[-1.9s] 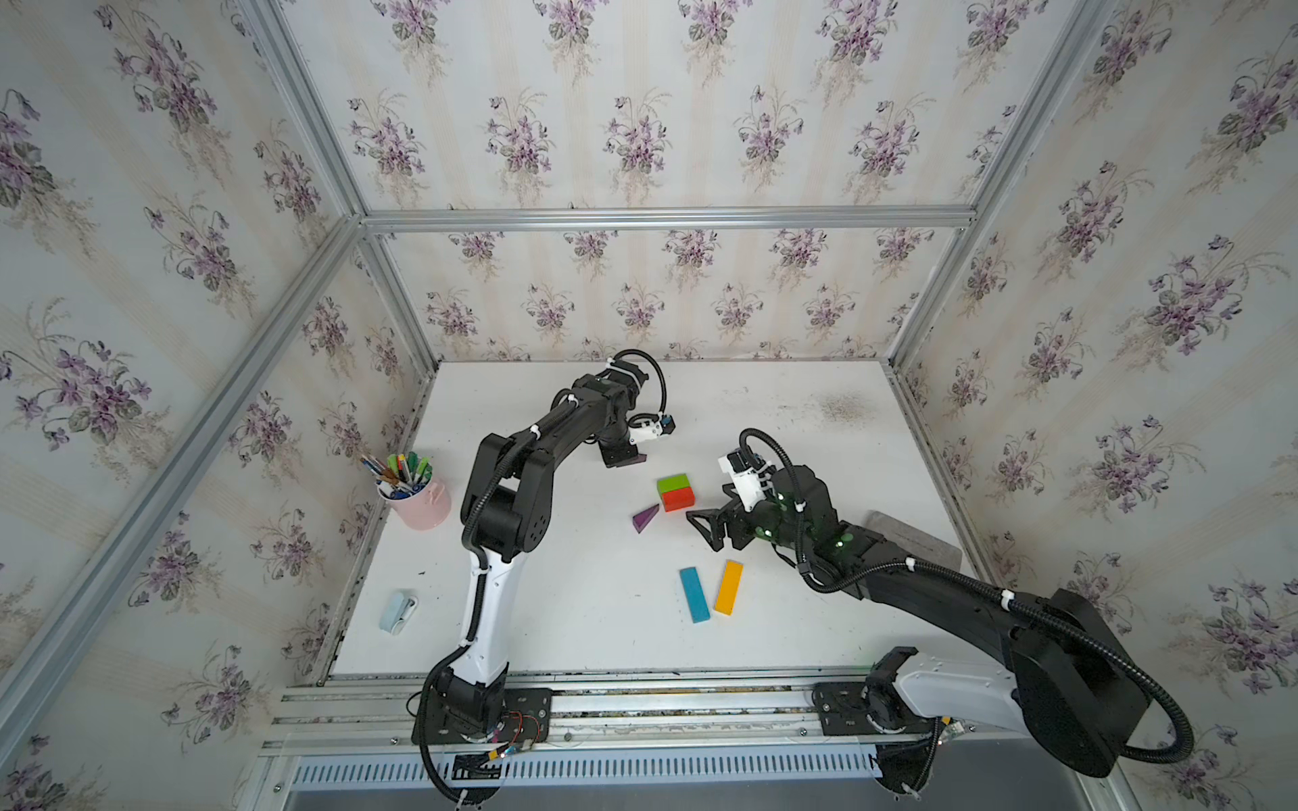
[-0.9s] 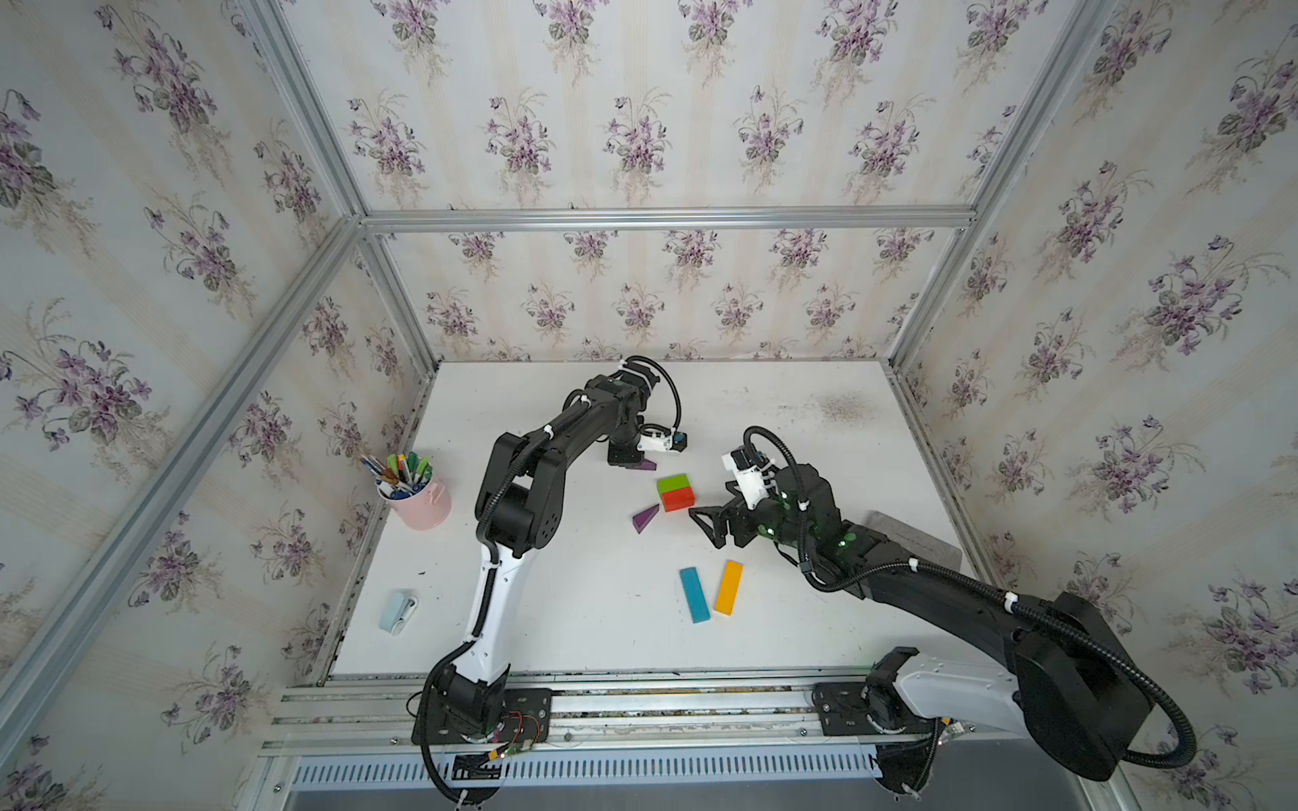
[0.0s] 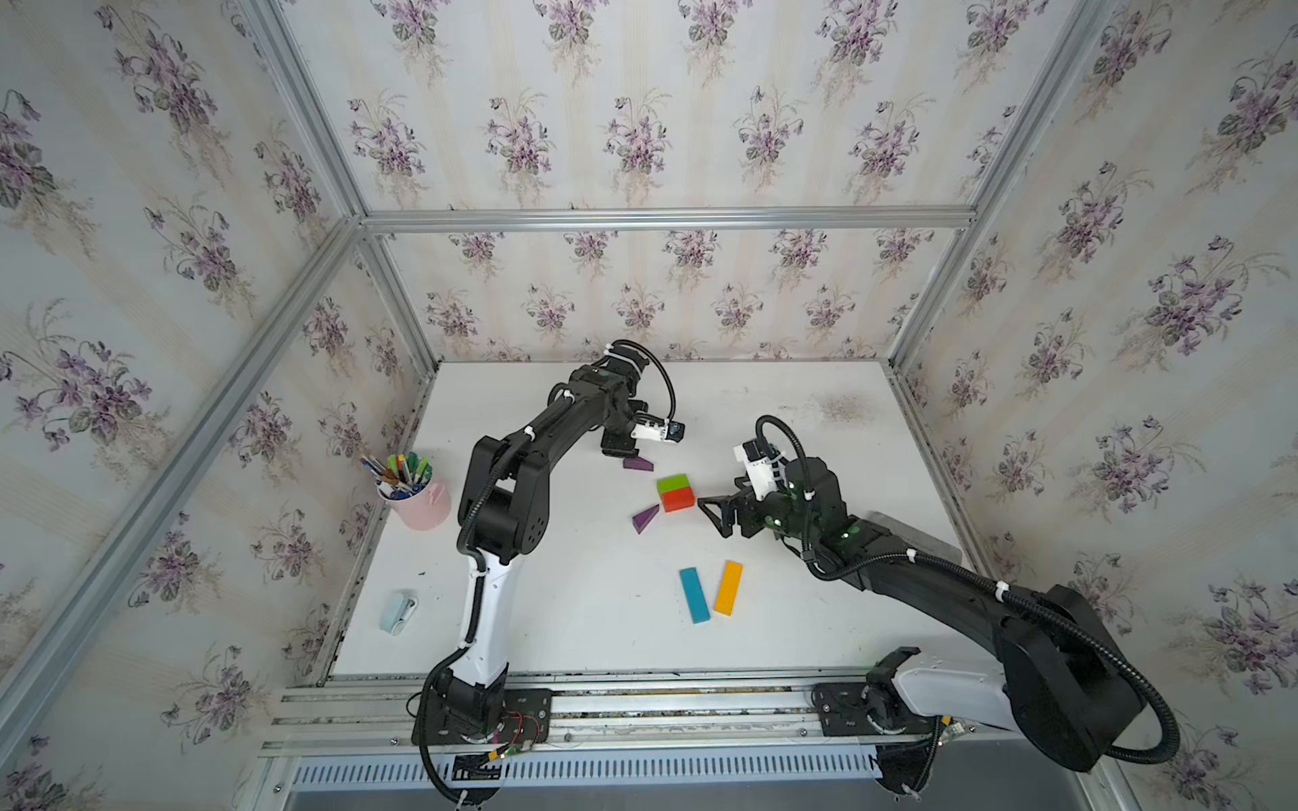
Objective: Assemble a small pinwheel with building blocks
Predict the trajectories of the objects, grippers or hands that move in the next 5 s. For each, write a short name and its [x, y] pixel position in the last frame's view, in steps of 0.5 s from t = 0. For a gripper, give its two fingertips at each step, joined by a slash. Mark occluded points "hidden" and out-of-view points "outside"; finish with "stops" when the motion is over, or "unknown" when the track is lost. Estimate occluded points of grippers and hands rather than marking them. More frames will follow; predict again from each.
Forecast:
robot's left gripper: [639, 427]/[632, 457] [627, 418]/[638, 466] [603, 456]/[645, 473] [601, 464]/[645, 463] [564, 476]/[610, 468] [550, 487]/[597, 475] stops
robot's right gripper: [699, 502]/[734, 482] [737, 435]/[781, 433] [709, 415]/[741, 400] [669, 425]/[695, 409] [623, 454]/[642, 432] [625, 464]/[638, 448] [626, 471]/[634, 460] [631, 466]/[636, 460] [641, 465]/[645, 460] stops

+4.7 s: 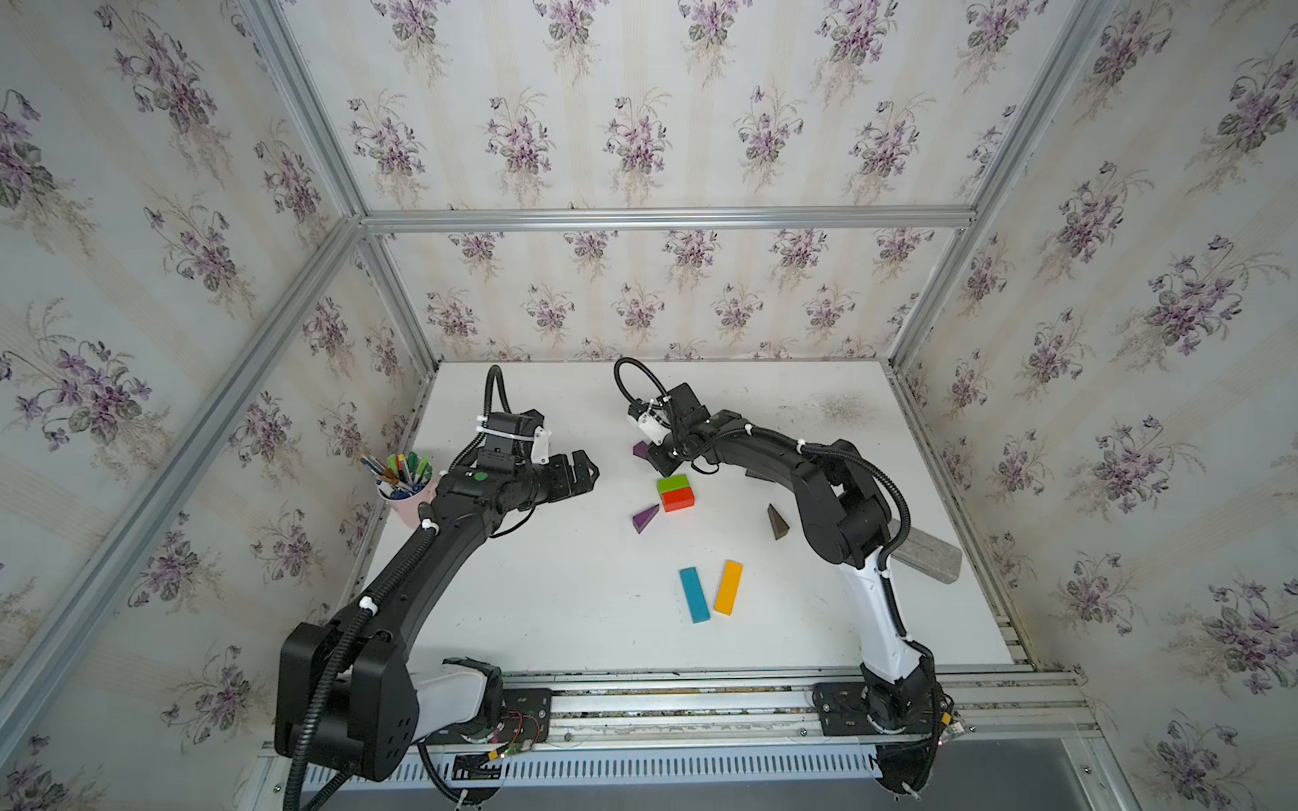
robot's left gripper: [552, 486]/[596, 472] [552, 487]/[597, 474] [553, 487]/[598, 473] [553, 486]/[598, 472] [558, 470]/[602, 460] [599, 443]/[638, 447] [611, 442]/[647, 448] stops
robot's right gripper: [648, 459]/[652, 454] [645, 470]/[649, 466] [645, 470]/[651, 465] [642, 471]/[651, 462] [656, 431]/[682, 411] [752, 442]/[781, 433] [770, 482]/[796, 477] [767, 480]/[785, 477] [761, 472]/[786, 463] [772, 463]/[783, 442] [766, 464]/[768, 447]

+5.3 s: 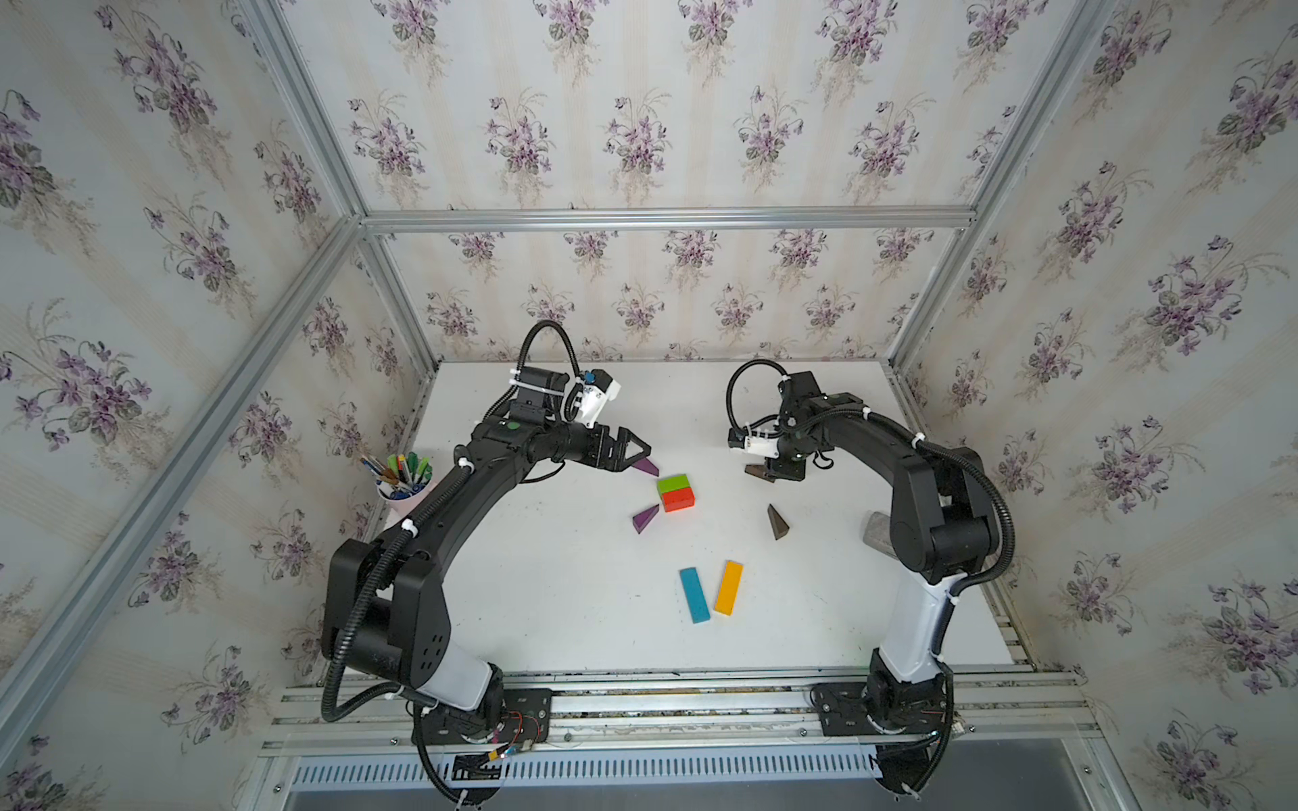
brown wedge block: [760, 472] [760, 472] [762, 472] [763, 472] [758, 468] [741, 459] [718, 456] [709, 455] stops
robot's left gripper: [615, 442]/[649, 451] [615, 442]/[649, 451] [615, 442]/[649, 451] [615, 442]/[649, 451] [616, 442]/[649, 451] [613, 440]/[647, 448] [594, 448]/[632, 456] [586, 454]/[627, 463] [586, 452]/[626, 461] [610, 429]/[646, 449] [690, 402]/[701, 419]
robot's right gripper: [766, 477]/[767, 460] [764, 471]/[767, 454] [758, 472]/[759, 460] [761, 472]/[761, 466] [758, 470]/[758, 464] [732, 454]/[731, 450] [703, 456]/[702, 453] [685, 456]/[684, 454] [679, 451]/[676, 446] [723, 429]/[728, 410] [738, 469]/[780, 446]

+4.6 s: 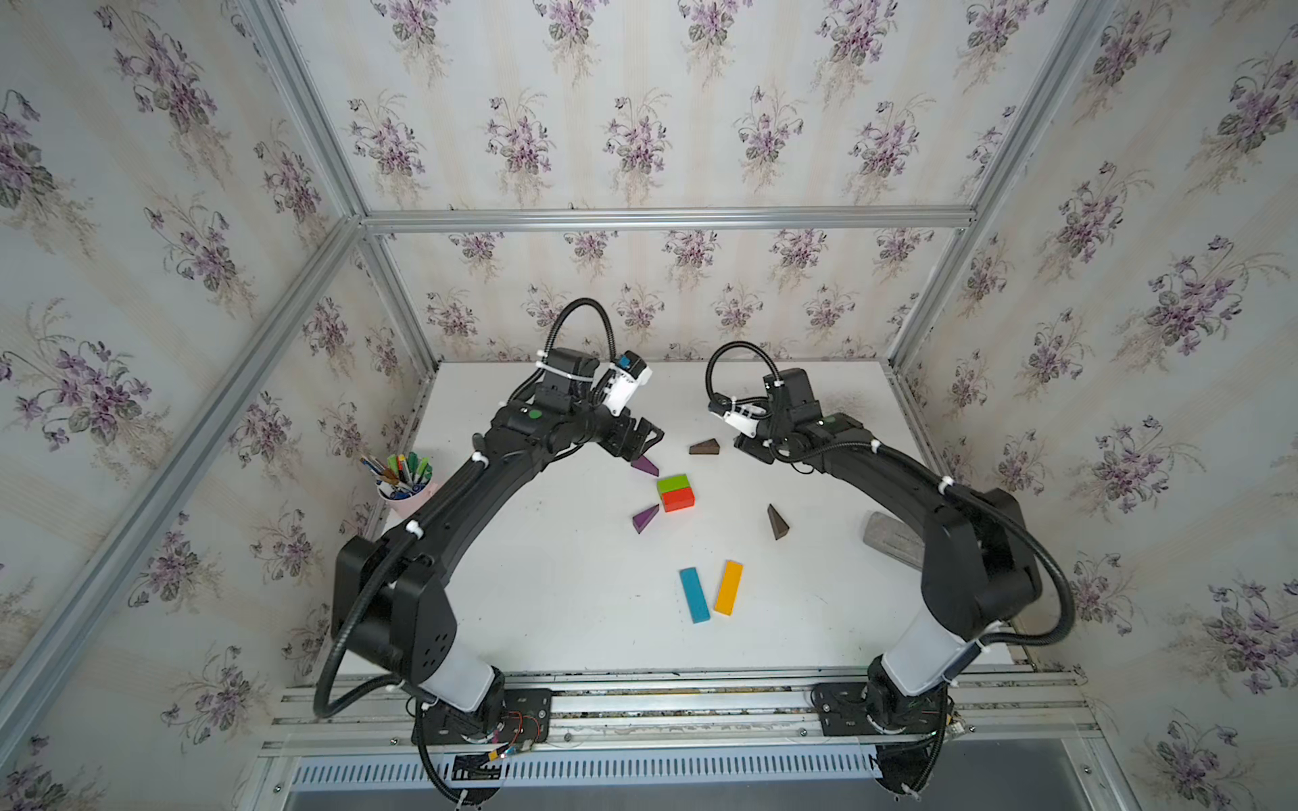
robot's left gripper: [630, 414]/[662, 436] [696, 413]/[704, 428] [694, 433]/[703, 452] [694, 438]/[702, 456] [699, 442]/[705, 457] [704, 446]/[709, 456] [703, 451]/[706, 456] [696, 455]/[700, 459] [684, 456]/[689, 459] stops
robot's right gripper: [735, 440]/[747, 415] [741, 469]/[785, 452] [739, 467]/[782, 459] [748, 463]/[791, 454] [751, 462]/[795, 453] [750, 463]/[793, 455] [749, 465]/[791, 456] stops

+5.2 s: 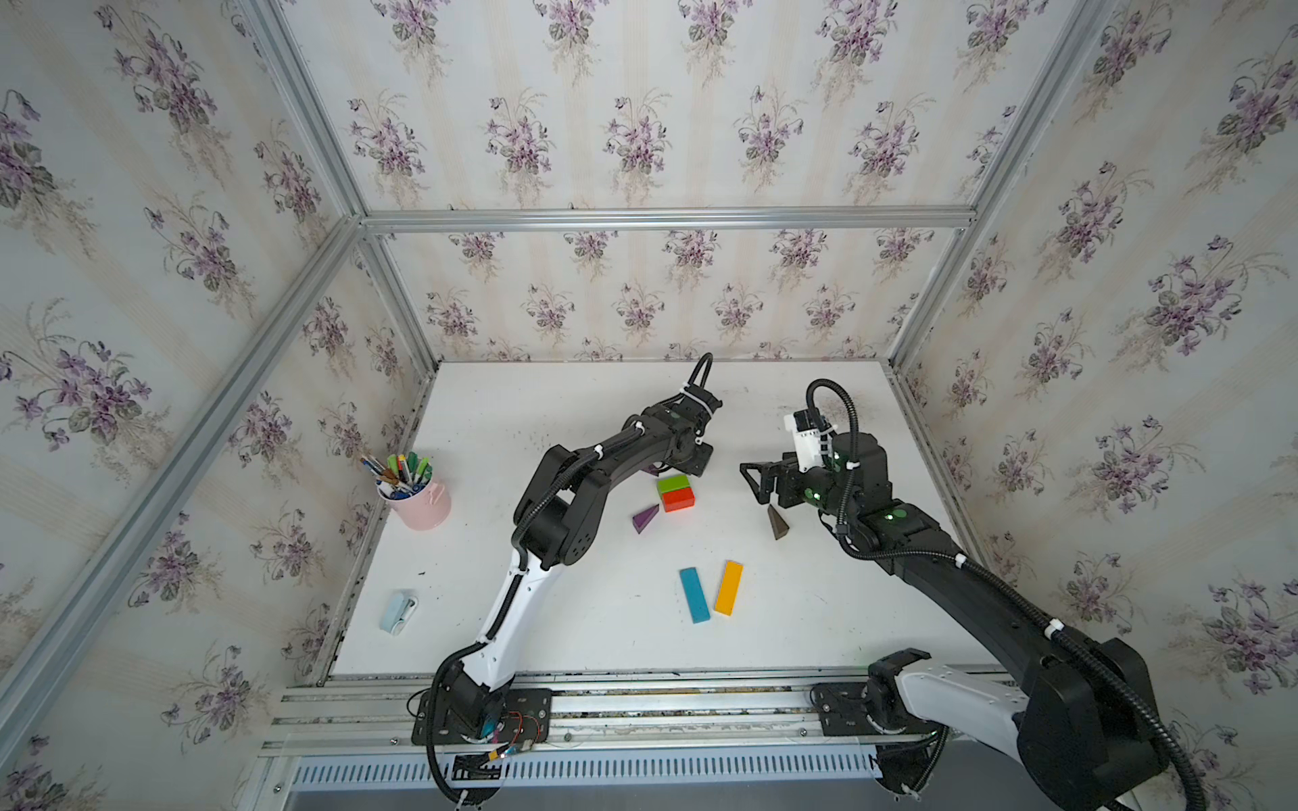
brown wedge block: [777, 521] [777, 521] [777, 521] [777, 521] [777, 521] [777, 521] [779, 523] [764, 518] [746, 514] [727, 511] [716, 509]
robot's left gripper: [686, 460]/[692, 462] [679, 453]/[696, 462] [676, 419]/[709, 437] [667, 462]/[701, 496] [672, 487]/[699, 522] [663, 476]/[691, 512] [651, 469]/[682, 503] [630, 470]/[663, 502] stops
robot's right gripper: [741, 467]/[782, 457] [741, 463]/[781, 453] [760, 456]/[801, 452] [762, 495]/[789, 497] [768, 519]/[792, 518] [775, 521]/[789, 519] [773, 516]/[780, 514] [755, 504]/[758, 502] [721, 487]/[723, 486] [697, 494]/[700, 492] [703, 491]/[710, 483]

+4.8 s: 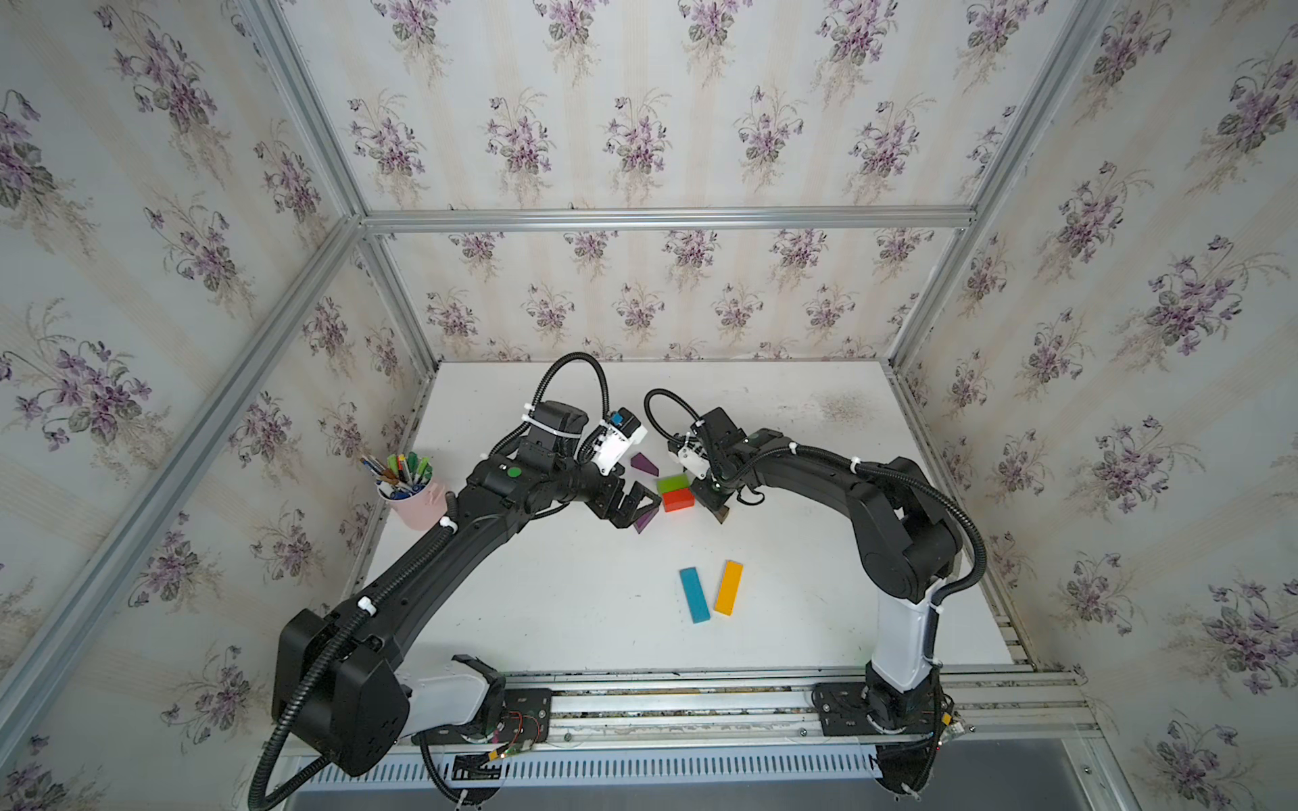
robot's left gripper: [624, 471]/[658, 502] [620, 471]/[654, 503] [616, 470]/[652, 500] [617, 468]/[653, 498] [618, 469]/[654, 499] [618, 469]/[654, 499] [617, 469]/[654, 498] [606, 475]/[645, 497] [600, 490]/[639, 510] stops
robot's right gripper: [700, 496]/[704, 492] [711, 485]/[724, 474] [725, 532]/[743, 526] [718, 522]/[737, 516] [724, 515]/[740, 509] [717, 511]/[732, 505] [721, 506]/[738, 500] [733, 500]/[758, 493] [741, 510]/[759, 508] [735, 502]/[752, 500] [741, 494]/[762, 492]

